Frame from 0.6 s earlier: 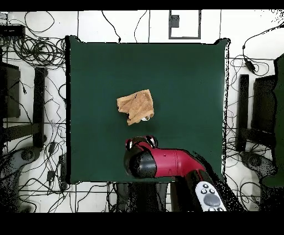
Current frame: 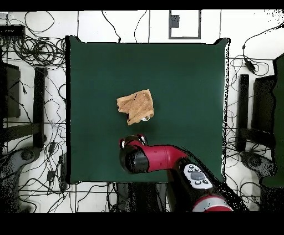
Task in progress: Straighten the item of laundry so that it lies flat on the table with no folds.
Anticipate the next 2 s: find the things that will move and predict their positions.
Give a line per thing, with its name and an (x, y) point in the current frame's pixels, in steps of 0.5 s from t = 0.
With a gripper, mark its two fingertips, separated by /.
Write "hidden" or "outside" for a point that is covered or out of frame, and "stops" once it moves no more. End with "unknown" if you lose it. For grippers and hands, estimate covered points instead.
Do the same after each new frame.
gripper: (129, 137)/(137, 135) (118, 131)/(126, 129) (121, 125)/(130, 123) (131, 121)/(140, 119) (141, 115)/(150, 113)

